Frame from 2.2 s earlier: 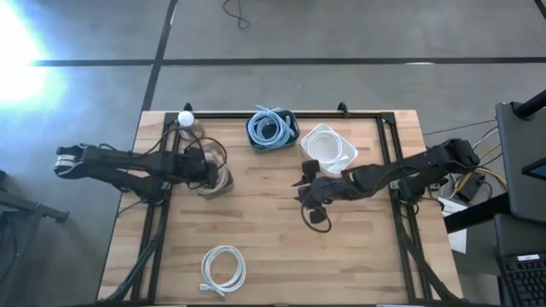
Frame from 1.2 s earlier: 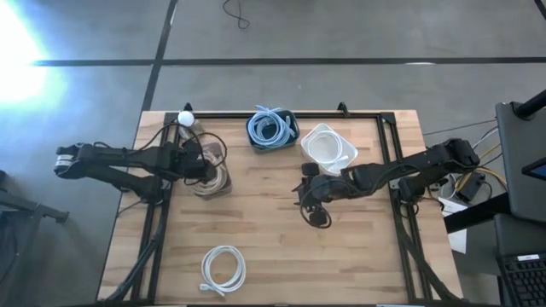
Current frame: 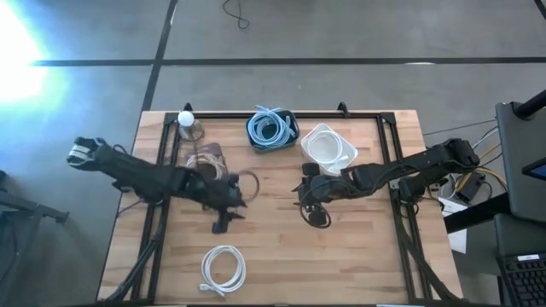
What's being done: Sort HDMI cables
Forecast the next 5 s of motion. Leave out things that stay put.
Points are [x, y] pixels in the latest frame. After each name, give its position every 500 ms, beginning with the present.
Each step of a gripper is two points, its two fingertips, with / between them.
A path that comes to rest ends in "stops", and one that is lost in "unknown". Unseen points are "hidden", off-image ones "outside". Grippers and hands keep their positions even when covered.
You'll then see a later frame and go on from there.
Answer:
coiled white cable: [224, 269] [224, 269] [223, 272] [239, 254] [254, 219] [256, 186] [257, 184] [261, 182] [263, 181] stops
robot's left gripper: [247, 205]/[245, 215] [240, 241]/[238, 250] [233, 253]/[232, 262] [240, 246]/[240, 247] [253, 194]/[253, 196] [252, 174]/[252, 175] [251, 170]/[252, 172] [255, 170]/[256, 171] [260, 173]/[261, 174] stops
robot's right gripper: [294, 203]/[293, 192] [294, 203]/[293, 192] [295, 203]/[292, 193] [294, 203]/[290, 193] [285, 193]/[284, 182] [272, 189]/[273, 178] [273, 186]/[275, 176] [270, 186]/[272, 175] [272, 178]/[274, 168] [274, 174]/[274, 171] [275, 173]/[275, 173]

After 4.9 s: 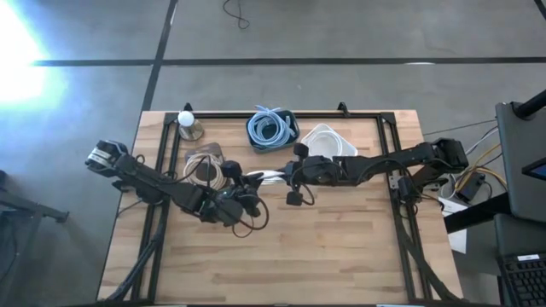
coiled white cable: [265, 177] [280, 163] [312, 149] [332, 144] [328, 144] stops
robot's left gripper: [261, 173]/[262, 175] [259, 170]/[262, 176] [259, 170]/[262, 176] [259, 168]/[262, 175] [259, 167]/[262, 174] [259, 167]/[262, 174] [259, 166]/[262, 173] [259, 166]/[262, 173] [259, 166]/[262, 172] [248, 155]/[253, 162] [221, 156]/[224, 162]
robot's right gripper: [275, 173]/[275, 172] [282, 165]/[282, 164] [327, 136]/[327, 136] [332, 145]/[332, 144] [334, 144]/[337, 141] [335, 142]/[337, 140] [336, 141]/[336, 141] [336, 148]/[336, 147] [338, 144]/[342, 141] [342, 139]/[348, 135] [339, 158]/[342, 151]

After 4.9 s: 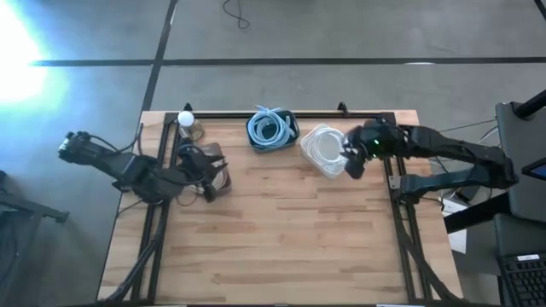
robot's left gripper: [224, 156]/[228, 162] [219, 164]/[221, 170] [210, 168]/[212, 174] [207, 174]/[208, 180] stops
robot's right gripper: [340, 153]/[343, 146] [340, 179]/[339, 172] [349, 180]/[347, 173] [358, 176]/[356, 168] [353, 180]/[352, 172] [345, 188]/[344, 183] stops

